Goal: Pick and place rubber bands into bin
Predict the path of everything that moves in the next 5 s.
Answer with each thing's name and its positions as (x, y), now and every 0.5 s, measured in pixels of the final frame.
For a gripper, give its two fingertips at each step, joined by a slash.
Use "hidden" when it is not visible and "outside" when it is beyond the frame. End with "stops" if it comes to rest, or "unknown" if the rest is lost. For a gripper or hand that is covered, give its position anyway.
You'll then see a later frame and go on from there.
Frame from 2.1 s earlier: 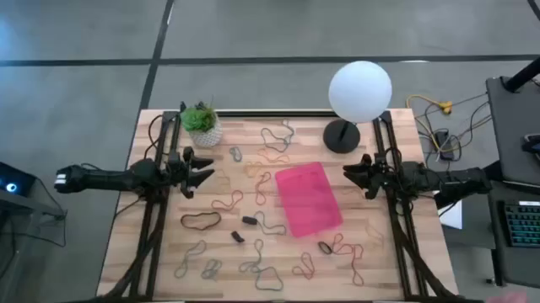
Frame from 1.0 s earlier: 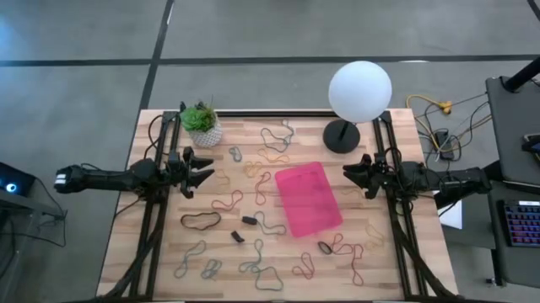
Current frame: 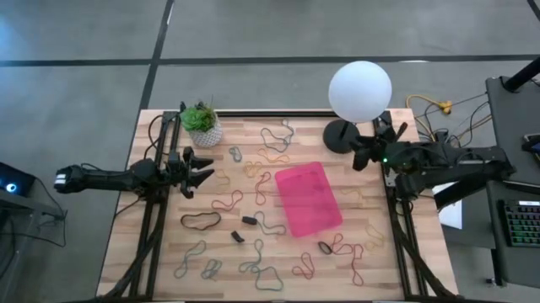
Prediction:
robot's right gripper: (348, 141)/(353, 138) (350, 174)/(356, 169) (373, 216)/(378, 209) (372, 209)/(377, 203) (359, 192)/(367, 192) (357, 193)/(365, 191) (357, 193)/(363, 189) (357, 195)/(360, 192) (356, 196)/(357, 195) (347, 197)/(347, 197) (339, 195)/(339, 195)

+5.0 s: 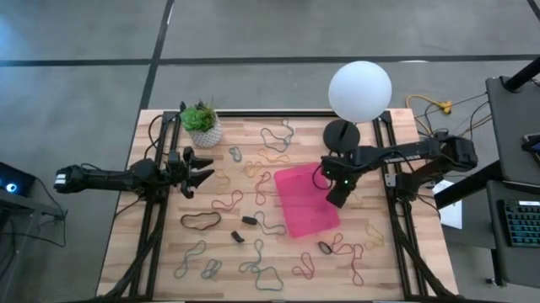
yellow rubber band: (353, 196) (353, 196) (353, 196) hidden hidden hidden hidden hidden (334, 189) hidden hidden
robot's right gripper: (339, 195)/(339, 195) (330, 188)/(330, 188) (329, 175)/(329, 175) (350, 192)/(350, 187) (348, 201)/(344, 193) (346, 201)/(343, 196) (335, 200)/(334, 199) (337, 194)/(337, 194) (318, 167)/(318, 167) (315, 185)/(315, 185) (323, 202)/(323, 194)

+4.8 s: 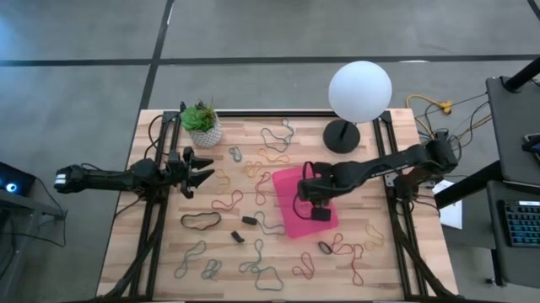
small black band: (250, 221) (250, 221) (250, 221) (250, 221) (250, 221) (250, 221) (250, 221) (266, 198) (284, 178) (287, 183) (289, 187)
robot's left gripper: (216, 163)/(216, 171) (216, 163)/(216, 171) (212, 158)/(210, 164) (218, 166)/(217, 173) (228, 211)/(225, 221) (245, 215)/(242, 229) (248, 218)/(246, 228) (260, 199)/(260, 199) (294, 178)/(293, 184) (263, 181)/(261, 191) (239, 182)/(239, 190)
robot's right gripper: (314, 197)/(314, 193) (336, 223)/(335, 213) (340, 247)/(342, 237) (330, 254)/(332, 244) (333, 253)/(335, 243) (342, 257)/(343, 247) (347, 259)/(349, 249) (349, 257)/(351, 247) (343, 251)/(346, 242) (341, 255)/(343, 245) (329, 265)/(330, 255)

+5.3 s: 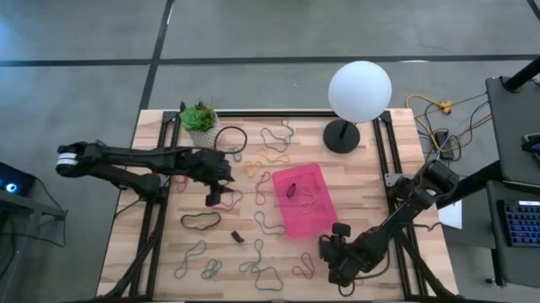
yellow rubber band: (222, 181) (222, 181) (222, 181) hidden hidden hidden (222, 181) (222, 181) (222, 181) hidden (243, 181)
robot's left gripper: (235, 181)/(234, 189) (235, 181)/(235, 189) (238, 180)/(238, 188) (241, 178)/(240, 187) (242, 178)/(242, 187) (245, 180)/(243, 188) (226, 179)/(226, 187) (231, 175)/(234, 180) (229, 174)/(227, 181) (227, 183)/(226, 186) (243, 175)/(243, 175)
robot's right gripper: (325, 258)/(326, 248) (328, 260)/(329, 251) (330, 253)/(331, 249) (319, 236)/(319, 236) (306, 200)/(311, 193) (325, 226)/(331, 214) (333, 232)/(340, 222) (337, 226)/(344, 216) stops

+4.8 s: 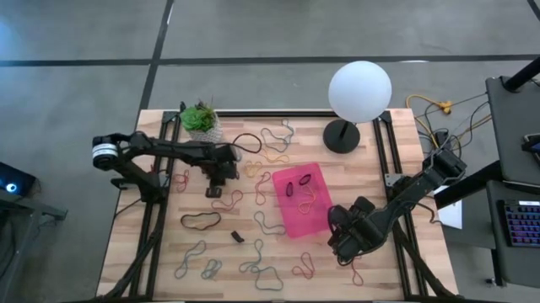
yellow rubber band: (226, 180) (268, 182) (292, 199) (295, 207) stops
robot's left gripper: (225, 185)/(225, 185) (271, 158)/(271, 158) (287, 181)/(287, 183) (267, 165)/(266, 176) (249, 163)/(252, 171) (249, 162)/(252, 171) (248, 163)/(251, 171) (249, 161)/(252, 170) (250, 160)/(252, 169) (245, 164)/(248, 173) (244, 165)/(246, 175)
robot's right gripper: (338, 226)/(345, 216) (339, 226)/(346, 215) (339, 226)/(346, 217) (369, 249)/(374, 237) (382, 248)/(394, 247) (372, 247)/(383, 244) (374, 243)/(378, 241) (356, 248)/(356, 248) (313, 200)/(313, 200) (313, 209)/(317, 204) (345, 260)/(346, 248)

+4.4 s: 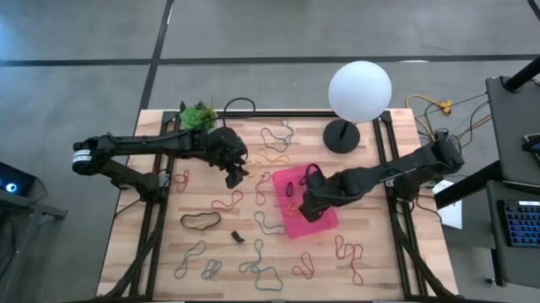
large black band: (201, 221) (201, 221) (201, 221) (201, 221) (201, 221) (208, 219) (245, 212) (282, 206) (311, 200) stops
robot's left gripper: (246, 163)/(249, 172) (244, 166)/(246, 175) (225, 179)/(223, 189) (207, 206)/(205, 216) (211, 212)/(211, 221) (231, 204)/(231, 204) (277, 162)/(277, 162) (304, 185)/(303, 189) (250, 191)/(245, 199) (236, 218)/(231, 225) (235, 213)/(234, 220)
robot's right gripper: (313, 202)/(316, 199) (341, 252)/(343, 241) (341, 270)/(343, 258) (340, 270)/(341, 258) (339, 267)/(340, 255) (339, 268)/(341, 256) (337, 266)/(340, 255) (334, 263)/(339, 253) (335, 263)/(337, 251) (346, 272)/(349, 261) (348, 269)/(358, 265)

